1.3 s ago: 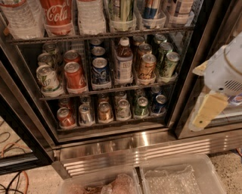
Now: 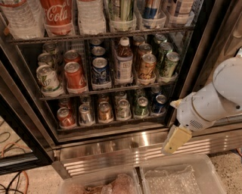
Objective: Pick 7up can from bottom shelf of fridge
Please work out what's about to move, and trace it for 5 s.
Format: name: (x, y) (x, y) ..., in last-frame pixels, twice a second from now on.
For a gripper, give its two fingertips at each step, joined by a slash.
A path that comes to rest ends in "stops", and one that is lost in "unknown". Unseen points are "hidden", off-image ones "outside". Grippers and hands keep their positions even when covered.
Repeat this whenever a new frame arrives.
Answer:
yellow-fingered robot gripper: (164, 153)/(170, 104) (154, 155)/(163, 109) (144, 158)/(156, 113) (135, 160)/(150, 117) (129, 159)/(147, 118) (121, 158)/(143, 120) (113, 156)/(137, 124) (108, 158)/(135, 128) (107, 156)/(135, 127) (106, 152)/(135, 123) (104, 149)/(134, 122)

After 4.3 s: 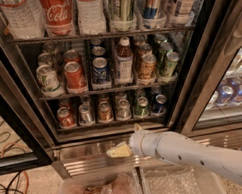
yellow-fingered robot gripper: (107, 153)/(135, 124) (105, 150)/(134, 122) (101, 148)/(132, 122) (103, 141)/(135, 118) (105, 134)/(138, 116) (103, 132)/(136, 115) (101, 131)/(134, 115) (101, 129)/(134, 114) (102, 128)/(135, 113) (102, 126)/(136, 112) (103, 123)/(133, 112)

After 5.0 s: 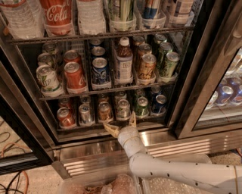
white 7up can: (123, 109) (123, 109) (123, 109) (123, 109) (123, 109) (123, 109) (123, 109) (124, 108) (125, 106) (127, 106) (129, 109)
yellow-fingered robot gripper: (103, 123)/(133, 112) (109, 121)/(130, 112) (110, 122)/(131, 112) (112, 116)/(133, 109) (111, 111)/(131, 106) (114, 110)/(131, 106) (114, 110)/(131, 106) (115, 109)/(132, 105) (115, 108)/(133, 102) (117, 108)/(135, 102) (120, 113)/(138, 105)

